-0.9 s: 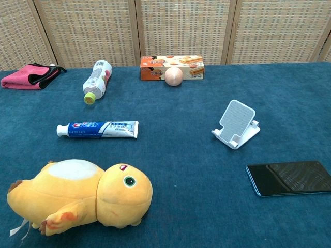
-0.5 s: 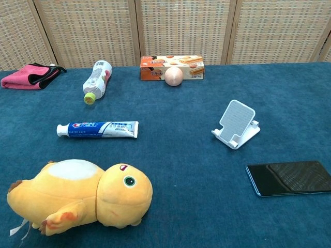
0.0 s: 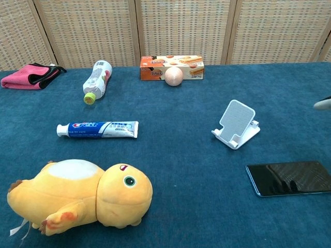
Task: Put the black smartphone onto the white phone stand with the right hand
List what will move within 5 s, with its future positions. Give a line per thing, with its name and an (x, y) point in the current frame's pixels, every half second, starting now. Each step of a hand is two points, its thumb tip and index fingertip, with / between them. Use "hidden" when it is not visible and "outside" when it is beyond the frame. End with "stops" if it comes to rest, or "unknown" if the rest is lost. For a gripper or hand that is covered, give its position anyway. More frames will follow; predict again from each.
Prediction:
black smartphone: (291, 178) (291, 178) (291, 178) (291, 178) (291, 176) (292, 168) (291, 136) (274, 89) (257, 84) (250, 95) (251, 98)
right robot hand: (330, 165)/(314, 107) (323, 192)/(280, 138) (305, 196)/(271, 151) (306, 199)/(273, 157) (301, 197)/(274, 160) (303, 189)/(276, 152) (304, 156)/(275, 121) (291, 104)/(258, 73) (277, 94)/(240, 70) (270, 102)/(231, 87) (269, 106)/(232, 92)

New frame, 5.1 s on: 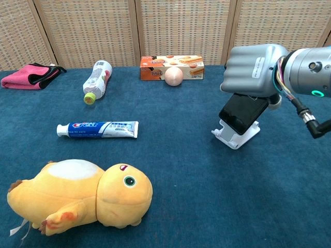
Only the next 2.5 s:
black smartphone: (251, 99) (250, 104) (248, 106) (245, 108) (242, 109) (242, 109)
right robot hand: (269, 107)/(232, 93) (266, 115)/(231, 100) (261, 118)/(228, 103) (260, 120)/(219, 105) (264, 118)/(211, 103) (269, 114)/(215, 100)

